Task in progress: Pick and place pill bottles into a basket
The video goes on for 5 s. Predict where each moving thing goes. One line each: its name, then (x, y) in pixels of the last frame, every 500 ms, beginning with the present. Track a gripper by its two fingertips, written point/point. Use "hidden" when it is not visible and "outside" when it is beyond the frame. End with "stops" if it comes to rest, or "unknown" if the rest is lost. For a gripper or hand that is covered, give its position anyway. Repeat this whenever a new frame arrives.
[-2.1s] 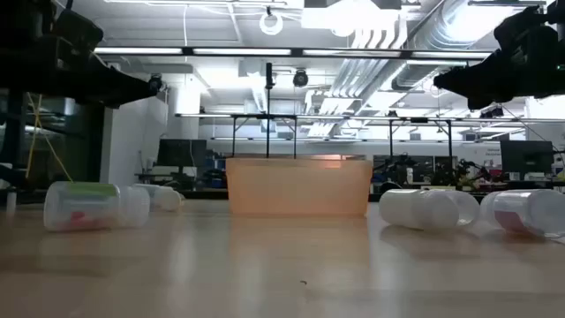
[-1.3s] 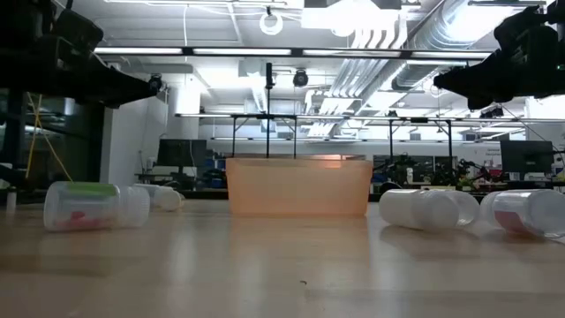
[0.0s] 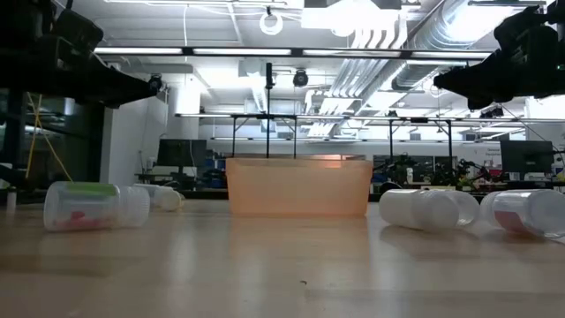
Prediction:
robot's right gripper: (435, 83)/(435, 83) (435, 83)/(435, 83) (435, 81)/(435, 81) (437, 61)/(437, 62) (425, 52)/(416, 60) (395, 49)/(385, 52) (373, 66)/(369, 75) (361, 94)/(374, 108) (393, 136)/(420, 147) (415, 180)/(450, 185) (423, 202)/(456, 203)

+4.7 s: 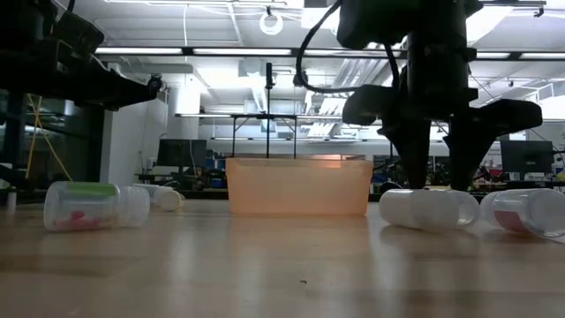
clear pill bottle: (451, 208) (463, 208) (475, 209) (493, 210) (512, 211) (513, 210) (508, 211) (503, 211) stops
pill bottle with red label: (527, 212) (537, 212) (547, 212) (558, 212) (562, 211) (560, 211) (557, 211) stops
robot's right gripper: (419, 196)/(453, 199) (424, 202)/(456, 203) (440, 226)/(474, 224) (459, 225)/(495, 222) (478, 221)/(517, 217) (451, 217)/(486, 213) (419, 154)/(454, 153) (460, 192)/(501, 186) (465, 210)/(505, 201) (456, 211)/(494, 203) (470, 238)/(510, 231)

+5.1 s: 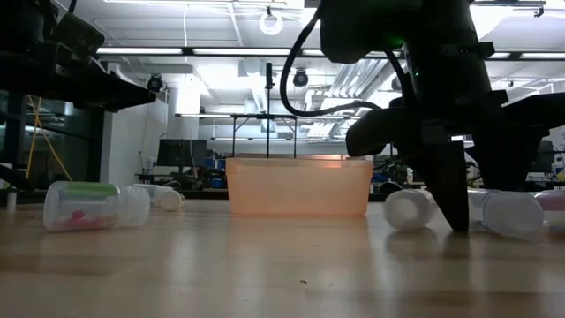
clear pill bottle: (500, 211) (439, 188) (378, 165) (315, 133) (282, 146) hidden hidden hidden hidden hidden hidden
frosted white pill bottle: (411, 208) (407, 208) (403, 208) (404, 208) (404, 208) (403, 209) (403, 209) (403, 209) (403, 209) (403, 209) (387, 202)
robot's right gripper: (472, 238)/(510, 231) (470, 216)/(494, 212) (364, 172)/(381, 174) (290, 119)/(302, 124) (271, 143)/(280, 146) (253, 156)/(261, 159) (253, 161)/(264, 164) (250, 141)/(262, 147) (259, 68)/(256, 80) (365, 130)/(342, 138) (402, 182)/(373, 182)

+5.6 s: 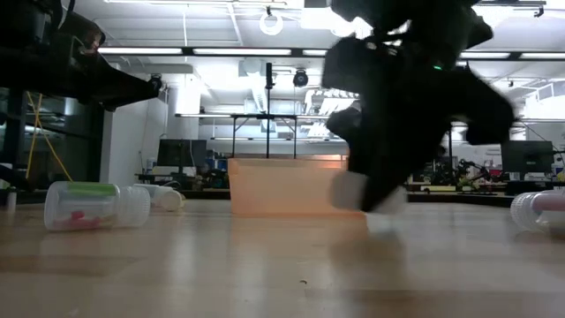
frosted white pill bottle: (368, 193) (298, 143) hidden hidden hidden hidden hidden hidden hidden hidden hidden
pill bottle with red label: (554, 211) (554, 211) (554, 211) (554, 211) (554, 211) (554, 211) (554, 211) (536, 212) (525, 211) (481, 201) (409, 185)
robot's right gripper: (355, 203)/(342, 199) (259, 124)/(258, 128) (262, 159)/(264, 159) (259, 176)/(263, 176) (250, 146)/(261, 151) (318, 103)/(336, 112) (459, 126)/(486, 119) (549, 228)/outside (534, 237)/(550, 215) (526, 235)/(509, 218) (352, 171)/(360, 170)

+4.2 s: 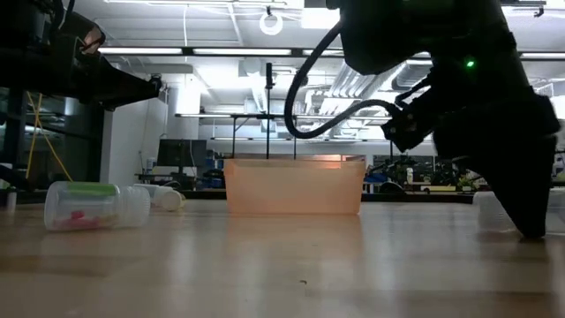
pill bottle with red label: (524, 211) (452, 195) (381, 178) (309, 162) hidden hidden hidden hidden hidden hidden hidden
robot's left gripper: (158, 94)/(155, 89) (158, 96)/(154, 91) (158, 96)/(154, 91) (158, 95)/(155, 89) (158, 96)/(154, 90) (158, 97)/(154, 91) (158, 93)/(155, 88) (158, 96)/(154, 91) (159, 90)/(155, 85) (178, 88)/(174, 77) (177, 140)/(180, 141)
robot's right gripper: (526, 235)/(523, 215) (503, 235)/(499, 227) (295, 133)/(304, 133) (296, 166)/(305, 167) (289, 184)/(302, 187) (263, 126)/(277, 128) (340, 60)/(340, 71) (418, 43)/(413, 52) (427, 58)/(423, 66) (420, 82)/(418, 87) (418, 92)/(417, 96)

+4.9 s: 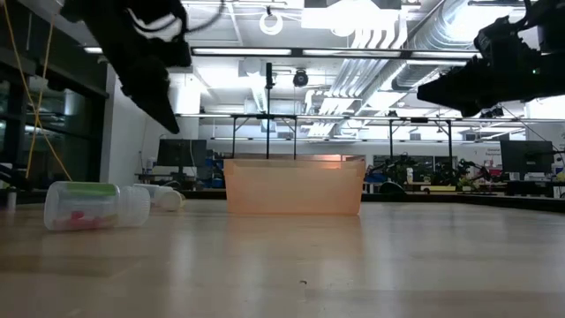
clear pill bottle: (151, 196) (151, 196) (151, 196) (151, 196) (155, 192) (174, 170) (244, 146) (304, 135) (282, 168) hidden hidden
orange plastic basket: (294, 186) (294, 186) (294, 186) (294, 186) (294, 186) (294, 186) (294, 186) (294, 186) (291, 186) (279, 186) (279, 186)
robot's left gripper: (178, 131)/(179, 132) (169, 164)/(166, 168) (167, 172)/(161, 177) (164, 187)/(157, 193) (164, 199)/(157, 206) (178, 183)/(174, 186) (285, 107)/(282, 103) (328, 134)/(325, 128) (282, 190)/(282, 181) (269, 198)/(269, 193) (234, 157)/(227, 151)
robot's right gripper: (418, 90)/(417, 95) (419, 95)/(417, 100) (419, 101)/(418, 105) (420, 103)/(418, 106) (420, 103)/(418, 107) (420, 103)/(418, 107) (420, 103)/(418, 107) (420, 105)/(418, 109) stops

